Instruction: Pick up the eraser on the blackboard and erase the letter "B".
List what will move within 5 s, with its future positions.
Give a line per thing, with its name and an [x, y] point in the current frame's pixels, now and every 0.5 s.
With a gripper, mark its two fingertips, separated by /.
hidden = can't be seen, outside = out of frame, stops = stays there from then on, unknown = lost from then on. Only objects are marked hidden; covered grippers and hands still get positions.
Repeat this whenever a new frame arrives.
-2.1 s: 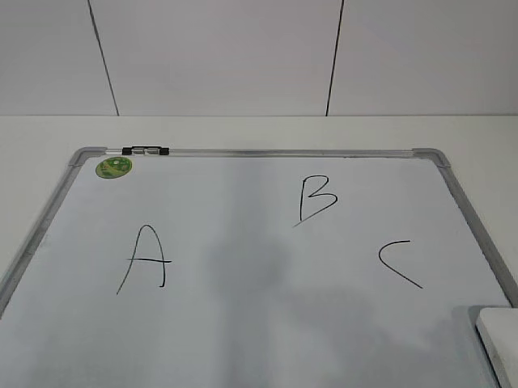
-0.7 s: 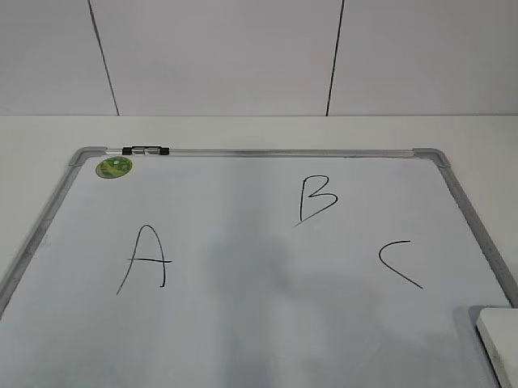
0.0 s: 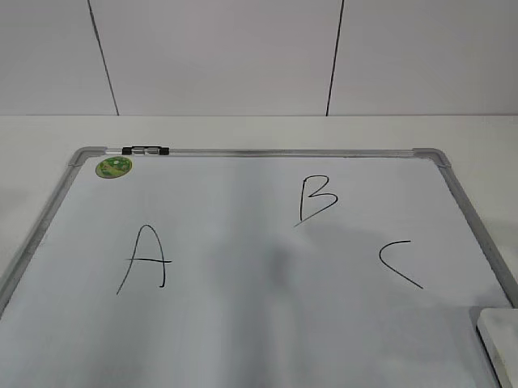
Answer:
robot's left gripper: outside outside [28, 185]/[48, 187] [56, 199]/[73, 200] [66, 210]/[82, 213] [70, 213]/[79, 215] [76, 219]/[83, 220] stops
robot's right gripper: outside outside outside outside outside outside outside outside outside outside [516, 357]/outside

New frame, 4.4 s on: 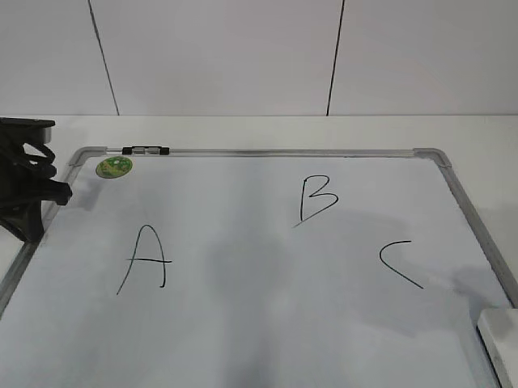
white eraser: [515, 356] [515, 356] [515, 356] [515, 356] [515, 356] [516, 356] [516, 328] [498, 223] [414, 192] [365, 198] [330, 200]
robot's right gripper: outside outside [507, 362]/outside [501, 371]/outside [503, 375]/outside [506, 376]/outside [508, 348]/outside [486, 215]/outside [371, 159]/[411, 159] [343, 190]/[378, 190] [302, 198]/[335, 195]

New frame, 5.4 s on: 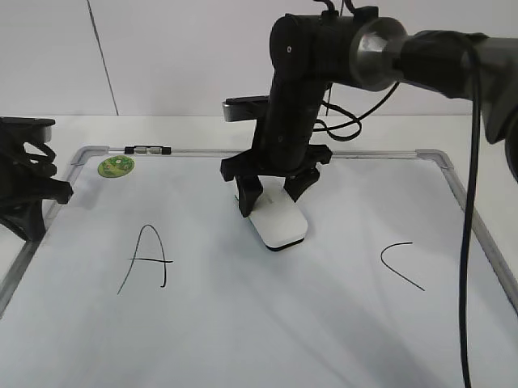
white eraser: [274, 216] [325, 191] [345, 182] [295, 203] [287, 204] [343, 188] [389, 162] [432, 140] [495, 223] [489, 228] [486, 237]
robot's left gripper: [81, 219]/[83, 219] [82, 218]/[84, 218] [82, 218]/[84, 218] [81, 219]/[83, 219] [82, 218]/[85, 218] [83, 217]/[85, 218] [83, 217]/[85, 218] [84, 217]/[86, 218] [86, 217]/[88, 217] [88, 216]/[90, 216] [90, 214]/[93, 214]
robot's right gripper: [244, 212]/[278, 205] [284, 193]/[317, 192] [335, 177]/[368, 179] [247, 208]/[281, 202] [242, 208]/[277, 203] [330, 180]/[364, 181] [354, 118]/[392, 118] [407, 126]/[450, 127] [472, 213]/[516, 217] [462, 214]/[506, 219] [462, 232]/[506, 237]

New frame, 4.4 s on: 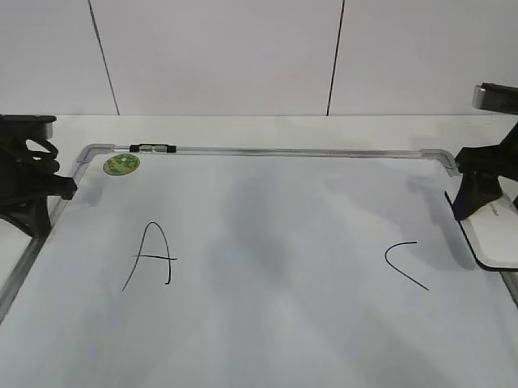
white eraser: [490, 227] [487, 236] [484, 244] [481, 253] stops
robot's left gripper: [88, 216]/[90, 216] [90, 214]/[92, 215] [91, 214]/[93, 214] [92, 214]/[94, 214] [92, 214]/[94, 214] [92, 214]/[94, 214] [87, 213]/[99, 214] [69, 215]/[91, 216] [23, 208]/[43, 210] outside outside
robot's right gripper: [462, 215]/[507, 220] [463, 229]/[507, 234] [456, 240]/[499, 245] [455, 243]/[498, 249] [453, 244]/[502, 250] [458, 199]/[507, 205] [456, 180]/[505, 186] [460, 137]/[510, 148] [509, 150]/outside outside outside

